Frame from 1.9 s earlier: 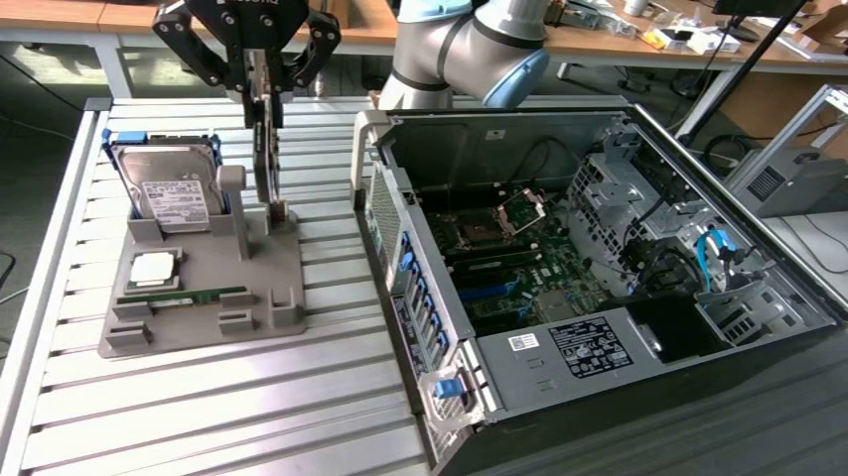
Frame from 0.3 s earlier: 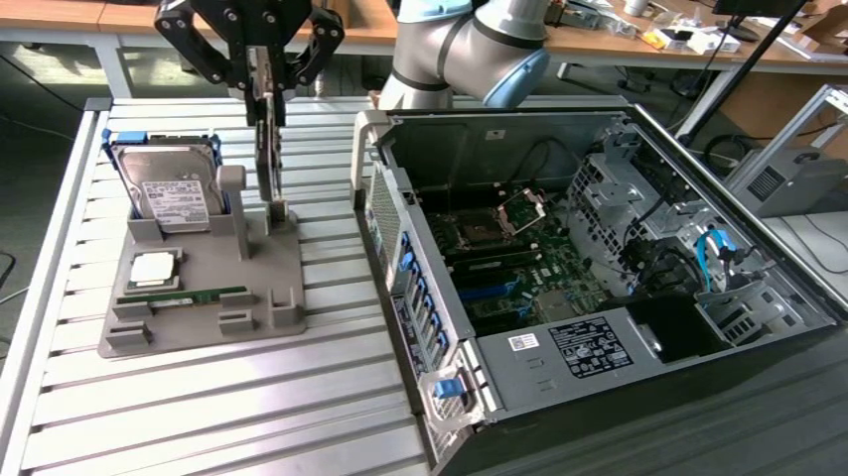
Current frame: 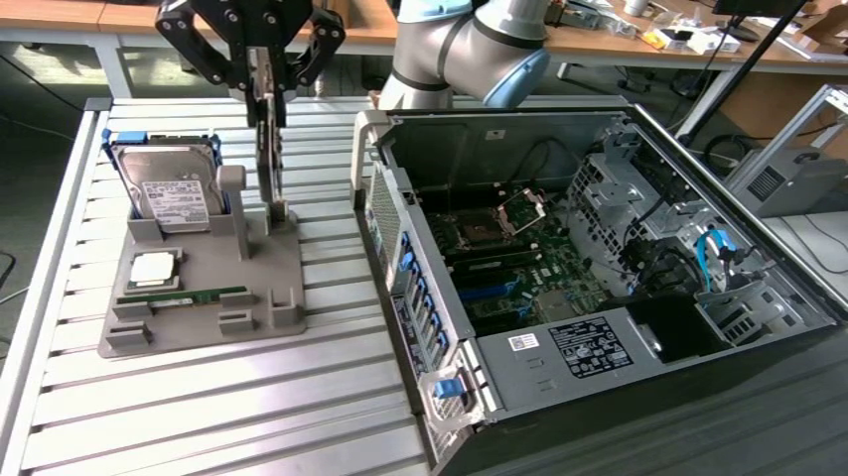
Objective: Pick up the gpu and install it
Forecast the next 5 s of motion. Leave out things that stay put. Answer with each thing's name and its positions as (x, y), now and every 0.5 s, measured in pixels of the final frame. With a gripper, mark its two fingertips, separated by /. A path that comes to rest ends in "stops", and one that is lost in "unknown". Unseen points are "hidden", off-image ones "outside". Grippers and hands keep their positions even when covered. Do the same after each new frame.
graphics card: (269, 143) (273, 143) (279, 143) (286, 143) (291, 143) (297, 143) (302, 143) (306, 143) (308, 143) stops
gripper: (278, 121)/(258, 121) (282, 122)/(262, 122) (288, 122)/(269, 122) (295, 122)/(276, 122) (302, 122)/(283, 122) (307, 122)/(288, 122) (311, 122)/(292, 122) (314, 123)/(295, 123) (316, 123)/(297, 123) stops

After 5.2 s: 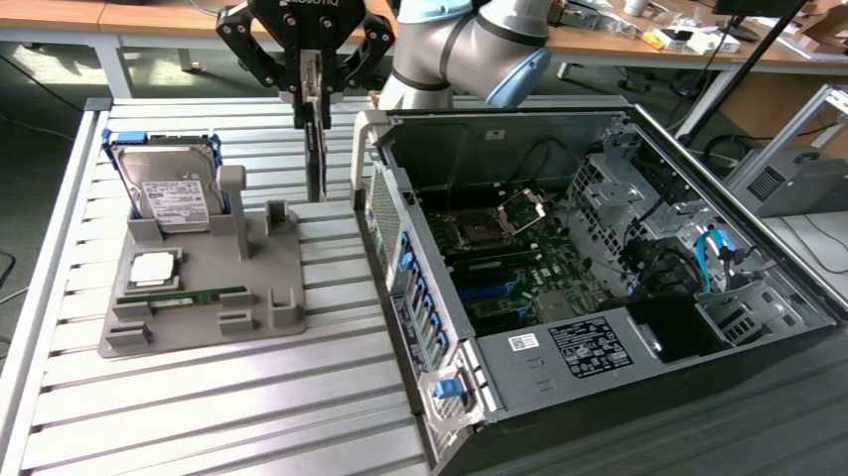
graphics card: (314, 144) (316, 144) (319, 144) (321, 144) (323, 144) (325, 144) (326, 144) (328, 144) stops
gripper: (322, 123)/(303, 123) (325, 123)/(306, 123) (327, 123)/(308, 123) (328, 123)/(310, 123) (330, 123)/(311, 123) (332, 124)/(313, 124) (334, 124)/(315, 124) (335, 124)/(317, 124) stops

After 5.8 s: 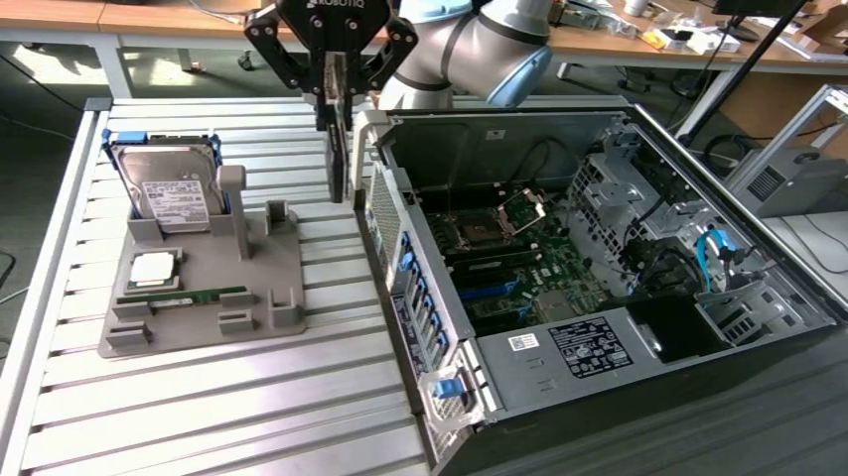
graphics card: (337, 144) (339, 144) (342, 144) (344, 144) (347, 144) (350, 145) (353, 145) (355, 145) (358, 145) stops
gripper: (343, 125)/(324, 125) (345, 125)/(326, 125) (348, 125)/(329, 125) (350, 125)/(331, 126) (352, 126)/(333, 126) (354, 126)/(336, 126) (358, 126)/(340, 126) (360, 126)/(342, 126) (363, 126)/(345, 126) stops

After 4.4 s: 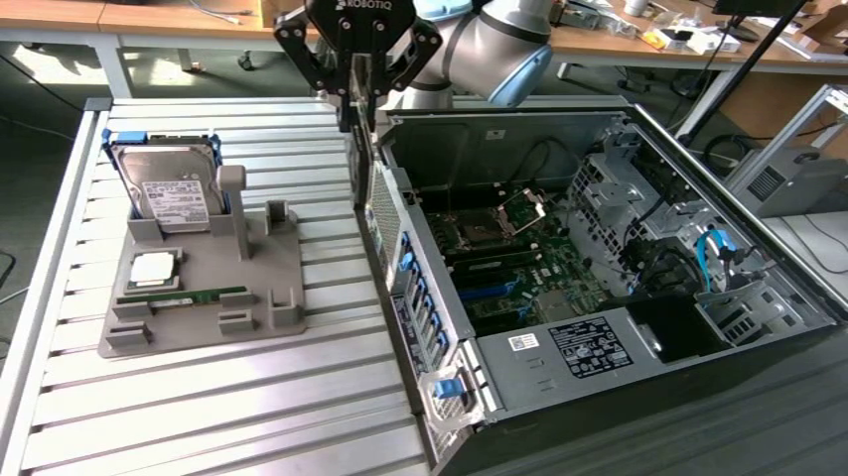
graphics card: (360, 145) (363, 145) (365, 145) (368, 145) (371, 145) (373, 145) (376, 145) (380, 145) (382, 145) stops
gripper: (365, 126)/(347, 127) (367, 127)/(349, 127) (369, 127)/(351, 127) (371, 127)/(353, 127) (373, 127)/(355, 127) (376, 127)/(358, 127) (380, 127)/(362, 128) (383, 128)/(365, 128) (385, 128)/(367, 128) stops

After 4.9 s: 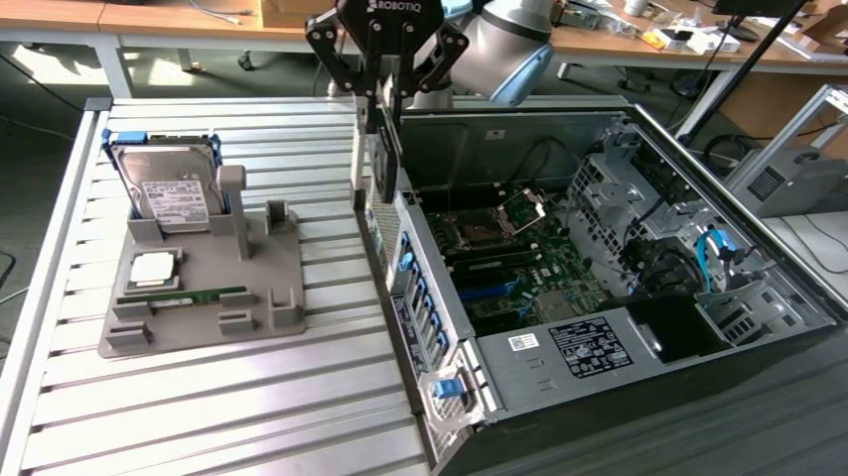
graphics card: (387, 145) (390, 145) (392, 145) (395, 145) (398, 146) (405, 146) (410, 147) (414, 147) (416, 147) stops
gripper: (389, 128)/(372, 128) (392, 128)/(374, 128) (395, 128)/(377, 128) (397, 128)/(379, 129) (402, 129)/(384, 129) (407, 129)/(390, 129) (411, 129)/(394, 129) (414, 129)/(397, 129) (417, 129)/(400, 130) stops

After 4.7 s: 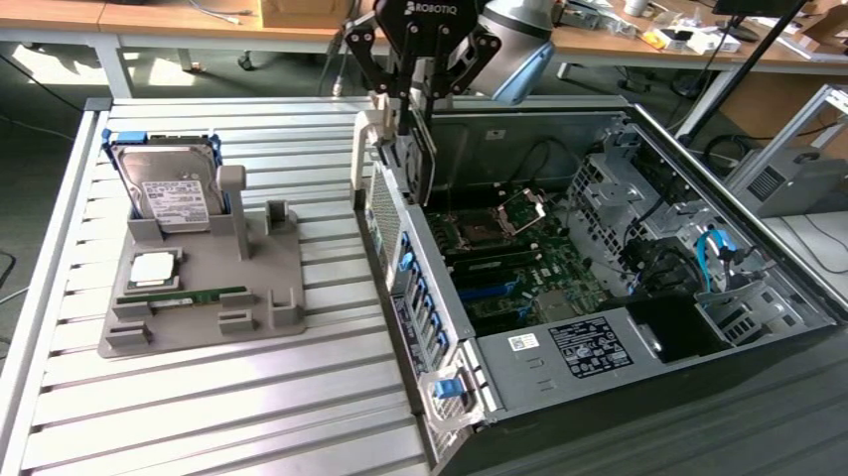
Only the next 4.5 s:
graphics card: (420, 147) (423, 148) (426, 148) (429, 148) (433, 149) (437, 149) stops
gripper: (420, 130)/(403, 130) (423, 130)/(406, 130) (426, 130)/(409, 130) (429, 130)/(413, 130) (436, 130)/(419, 130) stops

